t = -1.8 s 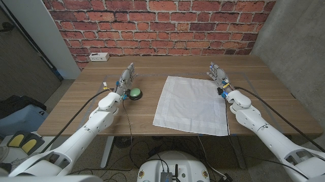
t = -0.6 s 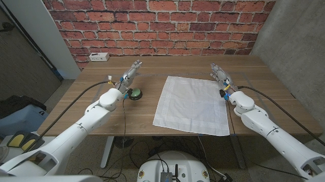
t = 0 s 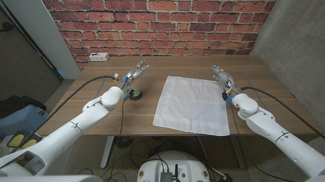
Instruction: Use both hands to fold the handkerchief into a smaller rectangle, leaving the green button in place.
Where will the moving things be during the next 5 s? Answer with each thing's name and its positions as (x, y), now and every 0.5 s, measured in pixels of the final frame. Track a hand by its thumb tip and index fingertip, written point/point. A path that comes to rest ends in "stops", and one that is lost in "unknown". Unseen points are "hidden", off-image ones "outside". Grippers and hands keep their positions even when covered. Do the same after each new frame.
left hand: (149, 66)/(145, 61) (154, 69)/(149, 61) (158, 72)/(152, 63) (161, 75)/(154, 65) (164, 80)/(158, 68) (166, 84)/(160, 72) (167, 89)/(162, 76) (167, 94)/(162, 81) (166, 99)/(162, 85) (165, 104)/(162, 89) (163, 109)/(163, 94)
right hand: (213, 76)/(213, 66) (215, 77)/(214, 67) (213, 76)/(215, 68) (211, 75)/(216, 69) (211, 79)/(217, 73) (211, 83)/(217, 76) (211, 87)/(217, 80) (210, 92)/(216, 85) (210, 98)/(215, 90) (209, 103)/(215, 95) (210, 109)/(215, 101)

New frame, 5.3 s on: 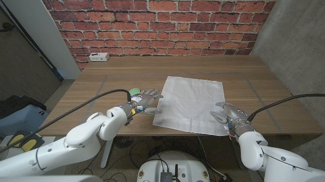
white handkerchief: (192, 105) (192, 105) (192, 105) (192, 107) (191, 103) (190, 102) (189, 101) (188, 99) (187, 98) stops
left hand: (162, 112)/(164, 97) (160, 115)/(163, 100) (158, 119)/(163, 103) (157, 118)/(162, 103) (159, 116)/(162, 101) (161, 118)/(166, 103) (164, 120)/(169, 106) (166, 123)/(173, 110) (168, 124)/(174, 111) stops
right hand: (210, 112)/(216, 104) (211, 122)/(215, 112) (212, 134)/(214, 122) (214, 132)/(211, 123) (216, 111)/(215, 106) (215, 106)/(213, 101) (213, 101)/(212, 95) (211, 95)/(210, 91) (209, 90)/(208, 85) (207, 87)/(207, 82) (205, 84)/(205, 78)

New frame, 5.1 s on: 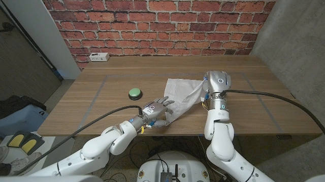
white handkerchief: (186, 97) (186, 96) (188, 95) (190, 94) (192, 93) (192, 92) stops
left hand: (169, 122)/(173, 113) (168, 118)/(170, 112) (165, 112)/(167, 109) (163, 105)/(164, 102) (161, 96)/(163, 93) (162, 86)/(164, 84) (165, 79)/(167, 77) (167, 77)/(169, 74) stops
right hand: (205, 83)/(205, 78) (207, 83)/(207, 78) (210, 85)/(210, 80) (216, 88)/(216, 83) (221, 90)/(221, 85) (222, 89)/(222, 84) (222, 86)/(222, 81) (222, 85)/(221, 80) (220, 84)/(219, 79) (218, 83)/(217, 78) (216, 83)/(215, 78)

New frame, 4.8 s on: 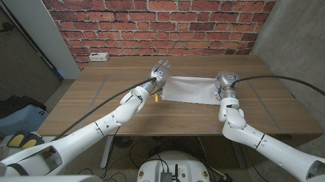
left hand: (169, 78)/(171, 75) (169, 78)/(170, 76) (168, 79)/(170, 76) (168, 79)/(169, 76) (166, 78)/(168, 74) (163, 77)/(165, 70) (164, 78)/(166, 66) (169, 77)/(168, 64) (175, 79)/(169, 67) (177, 86)/(171, 73) (175, 94)/(172, 79)
right hand: (216, 83)/(216, 78) (214, 83)/(214, 78) (212, 83)/(212, 78) (211, 82)/(211, 78) (210, 81)/(212, 77) (210, 81)/(212, 75) (210, 79)/(212, 74) (208, 78)/(210, 73) (206, 78)/(210, 74) (202, 81)/(206, 77) (200, 84)/(204, 80)

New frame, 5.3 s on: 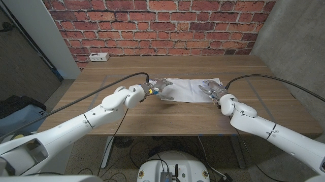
white handkerchief: (191, 90) (191, 90) (191, 90) (191, 90) (191, 91) (192, 91) (192, 91) (194, 91) (195, 91) (197, 90) (198, 89)
left hand: (174, 99)/(173, 83) (168, 101)/(171, 88) (167, 102)/(171, 90) (166, 101)/(171, 92) (168, 98)/(172, 93) (169, 94)/(172, 92) (169, 93)/(172, 91) (172, 90)/(175, 87) (174, 86)/(178, 84) (177, 83)/(181, 81) (180, 82)/(185, 79)
right hand: (199, 86)/(203, 82) (198, 86)/(202, 82) (198, 86)/(202, 82) (198, 86)/(202, 83) (199, 86)/(203, 83) (199, 87)/(202, 84) (198, 89)/(201, 86) (198, 91)/(201, 87) stops

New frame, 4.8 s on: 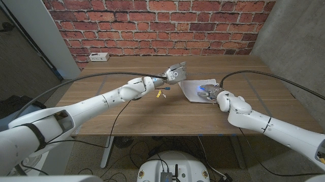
white handkerchief: (198, 89) (199, 88) (200, 89) (201, 90) (202, 91) (203, 91) (204, 91) (206, 92) (207, 92) stops
left hand: (179, 82)/(183, 80) (182, 81)/(187, 78) (187, 81)/(192, 78) (192, 81)/(198, 78) (196, 81)/(203, 79) (201, 82)/(208, 80) (205, 84)/(213, 82) (209, 84)/(219, 79) (214, 83)/(223, 75) (218, 80)/(225, 73) (223, 77)/(226, 70)
right hand: (197, 94)/(200, 87) (198, 93)/(200, 86) (198, 94)/(200, 87) (199, 94)/(200, 87) (199, 95)/(200, 88) (200, 95)/(201, 88) (201, 95)/(202, 89) (203, 95)/(204, 89) (204, 95)/(205, 89) (206, 94)/(207, 88) (207, 93)/(208, 86)

